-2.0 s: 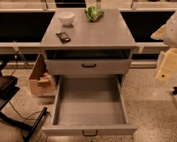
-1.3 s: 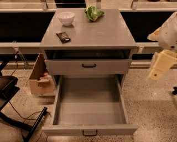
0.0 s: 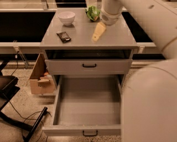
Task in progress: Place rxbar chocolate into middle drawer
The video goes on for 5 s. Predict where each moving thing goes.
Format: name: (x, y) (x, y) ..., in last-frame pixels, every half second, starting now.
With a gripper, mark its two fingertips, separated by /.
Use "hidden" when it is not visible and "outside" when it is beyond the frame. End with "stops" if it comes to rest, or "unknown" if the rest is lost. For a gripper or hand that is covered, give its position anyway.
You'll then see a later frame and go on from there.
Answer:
black rxbar chocolate bar: (63, 37) (63, 37) (63, 37) (63, 37) (63, 37) (63, 37) (63, 37) (63, 37) (63, 37) (67, 36) (67, 36)
robot gripper with yellow fingers: (93, 41)/(99, 19) (91, 39)/(97, 19) (84, 35)/(92, 16) (76, 28)/(88, 14) (68, 24)/(84, 14) (60, 30)/(80, 22) (54, 40)/(80, 34) (57, 40)/(78, 35) (59, 40)/(76, 35) (65, 38)/(73, 35) (65, 38)/(74, 35)

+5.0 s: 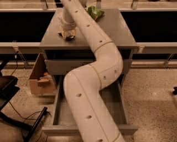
black rxbar chocolate bar: (67, 36) (81, 29) (93, 27) (111, 15) (115, 27) (112, 50) (106, 78) (102, 84) (97, 90) (90, 96) (83, 101)
robot gripper with yellow fingers: (65, 38)/(74, 35) (79, 30)/(88, 29) (93, 27)/(101, 27) (111, 16)/(119, 17) (115, 28)/(123, 28) (113, 52)/(119, 50) (107, 78)/(113, 77) (102, 84)/(108, 83) (97, 91)/(103, 89) (90, 96)/(94, 94) (82, 102)/(86, 99)

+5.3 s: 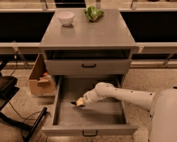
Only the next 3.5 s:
black rxbar chocolate bar: (78, 104) (77, 104) (78, 108) (79, 111) stops
robot gripper with yellow fingers: (77, 105)/(80, 103) (77, 105)/(80, 103) (73, 105)/(82, 101) (71, 102)/(86, 97) (71, 97)/(87, 90) (72, 92)/(88, 84) (80, 90)/(94, 77) (87, 89)/(100, 73)

